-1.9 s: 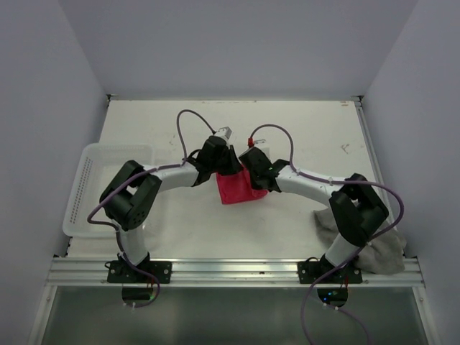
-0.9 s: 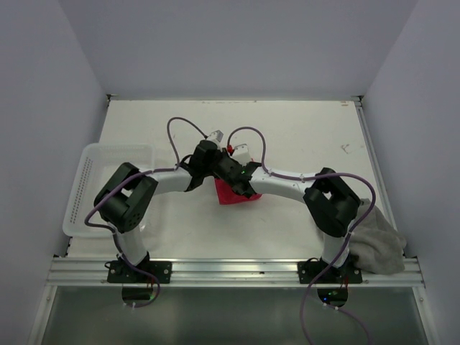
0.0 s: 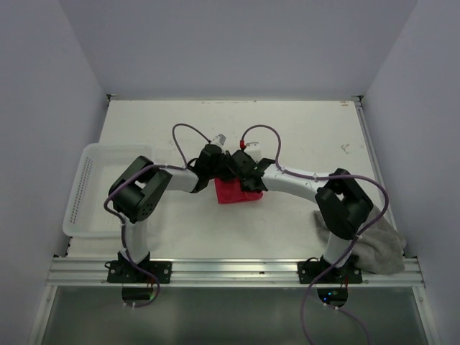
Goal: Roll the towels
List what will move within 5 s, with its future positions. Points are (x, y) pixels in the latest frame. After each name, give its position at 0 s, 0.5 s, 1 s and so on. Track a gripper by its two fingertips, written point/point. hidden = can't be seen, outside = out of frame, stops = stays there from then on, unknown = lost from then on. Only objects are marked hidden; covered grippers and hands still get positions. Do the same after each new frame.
robot's left gripper: (243, 172)/(244, 172) (243, 172)/(243, 172) (242, 172)/(242, 172) (237, 165)/(238, 165) (236, 166)/(237, 166) (237, 168)/(238, 168) (239, 170)/(240, 170) (239, 174)/(239, 174) (238, 173)/(239, 173) (236, 173)/(237, 173) (233, 172)/(234, 172)
robot's right gripper: (249, 185)/(258, 184) (251, 186)/(266, 187) (250, 191)/(256, 192) (253, 189)/(256, 189) (248, 190)/(251, 189) (246, 191)/(249, 190) (245, 193)/(248, 192) (246, 189)/(255, 187) (247, 186)/(261, 188) (242, 191)/(251, 193) (242, 189)/(246, 188)

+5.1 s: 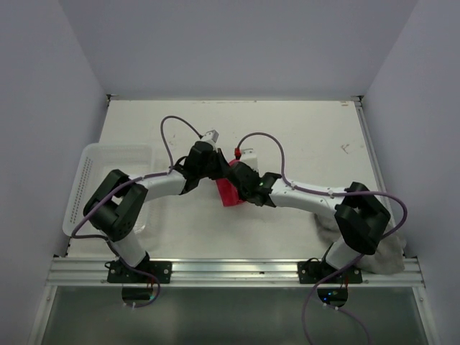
red towel: (233, 183) (234, 184) (235, 185) (236, 185) (239, 185) (238, 184) (239, 184) (241, 187) (242, 188) (242, 188) (237, 186)
robot's left gripper: (232, 170)/(233, 170) (234, 167)/(234, 167) (234, 177)/(235, 177) (230, 179)/(230, 178) (227, 182)/(227, 181) (224, 182)/(224, 182) (239, 162)/(241, 162) (252, 174)/(254, 174) (250, 175)/(251, 175) (248, 175)/(249, 175) (244, 174)/(245, 173)
robot's right gripper: (244, 190)/(248, 189) (244, 194)/(248, 192) (243, 195)/(247, 194) (236, 194)/(249, 189) (245, 189)/(261, 189) (247, 194)/(253, 194) (253, 193)/(258, 192) (255, 194)/(261, 194) (250, 187)/(267, 187) (250, 192)/(264, 194) (251, 192)/(256, 192)

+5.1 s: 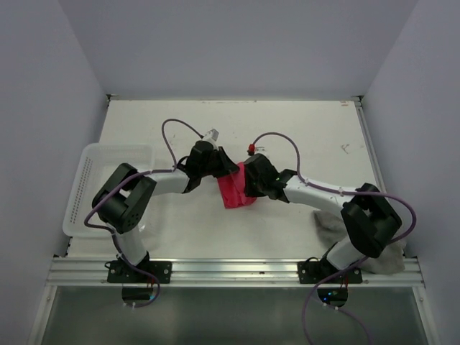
red towel: (236, 186) (232, 187) (230, 187) (231, 188) (231, 189) (232, 190) (232, 190) (230, 190) stops
robot's left gripper: (237, 168)/(239, 168) (229, 171)/(231, 170) (228, 171)/(230, 171) (230, 174)/(231, 174) (231, 179)/(232, 179) (230, 178)/(231, 178) (229, 178)/(229, 178) (227, 178)/(228, 178) (214, 174)/(216, 173) (211, 177)/(213, 176) (213, 179)/(216, 178)
robot's right gripper: (246, 191)/(252, 190) (240, 194)/(245, 192) (240, 194)/(245, 192) (238, 197)/(243, 194) (241, 196)/(246, 194) (238, 191)/(254, 189) (235, 186)/(249, 189) (235, 189)/(241, 190) (229, 189)/(235, 188) (226, 194)/(231, 191) (226, 195)/(233, 193)

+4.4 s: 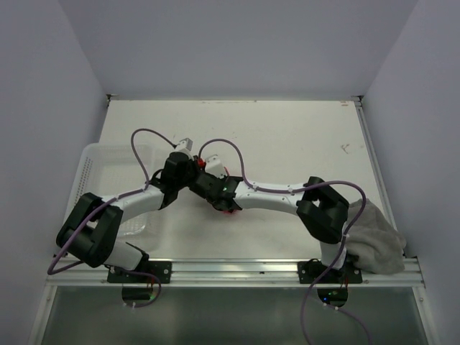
red towel: (226, 190) (227, 190) (227, 190) (229, 189) (230, 188) (229, 188) (230, 189) (227, 191) (223, 186) (174, 164) (147, 159)
robot's left gripper: (211, 176)/(213, 175) (212, 179)/(215, 178) (216, 183)/(219, 182) (217, 181)/(219, 181) (216, 181)/(218, 181) (216, 182)/(218, 181) (216, 182)/(217, 182) (213, 184)/(215, 184) (194, 144)/(197, 143) (133, 149)/(142, 147) (116, 163)/(126, 159)
robot's right gripper: (225, 193)/(230, 191) (226, 195)/(233, 193) (225, 195)/(235, 192) (225, 193)/(245, 190) (223, 192)/(244, 195) (220, 189)/(240, 194) (222, 190)/(235, 193) (224, 195)/(230, 195) (222, 191)/(229, 190) (173, 150)/(180, 149) (135, 176)/(142, 175)

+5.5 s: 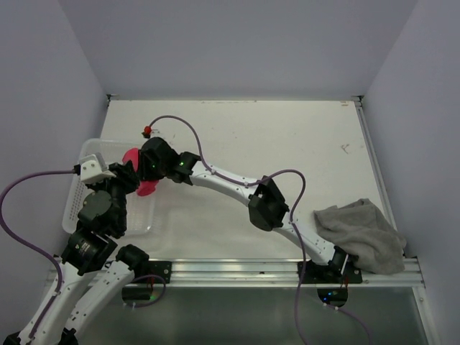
red towel: (141, 172) (154, 173) (160, 171) (147, 168) (157, 169) (162, 172) (163, 174) stops
white plastic basket: (111, 187) (129, 187) (142, 188) (143, 188) (144, 188) (149, 188) stops
robot's left gripper: (117, 164)/(130, 159) (116, 164)/(130, 159) (116, 164)/(131, 159) (117, 164)/(132, 159) (119, 165)/(133, 160) (120, 165)/(136, 160) (120, 165)/(138, 160) (121, 165)/(140, 160) (122, 165)/(141, 160) (132, 163)/(152, 160) (191, 164)/(205, 167)
robot's right gripper: (138, 176)/(145, 175) (157, 175)/(164, 173) (158, 173)/(165, 172) (143, 172)/(150, 171) (153, 173)/(160, 172) (156, 176)/(170, 174) (154, 176)/(171, 173) (153, 172)/(171, 169) (149, 154)/(168, 152) (194, 134)/(209, 133) (304, 179)/(324, 186)

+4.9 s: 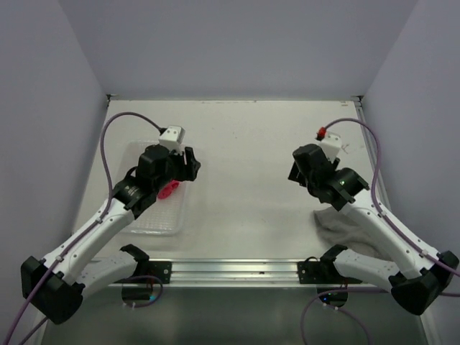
red towel: (160, 176) (160, 176) (150, 175) (144, 176) stops
gray towel: (362, 236) (362, 236) (354, 233) (325, 214) (272, 173) (261, 179) (252, 178) stops
white plastic basket: (151, 187) (151, 187) (141, 186) (136, 187) stops
robot's left gripper: (185, 161)/(200, 164) (197, 176)/(211, 178) (185, 170)/(201, 170) (174, 169)/(191, 167) (176, 148)/(193, 146) (187, 153)/(204, 152) (191, 156)/(208, 155) (227, 146)/(240, 143) (237, 154)/(249, 151) (234, 153)/(245, 150) (235, 153)/(244, 151)
robot's right gripper: (297, 172)/(317, 178) (312, 210)/(334, 221) (311, 209)/(316, 211) (292, 190)/(293, 190) (240, 141)/(241, 141) (236, 158)/(243, 158) (261, 159)/(269, 161) (279, 174)/(286, 176) (281, 179)/(287, 182) (280, 180)/(285, 182) (280, 183)/(284, 185)

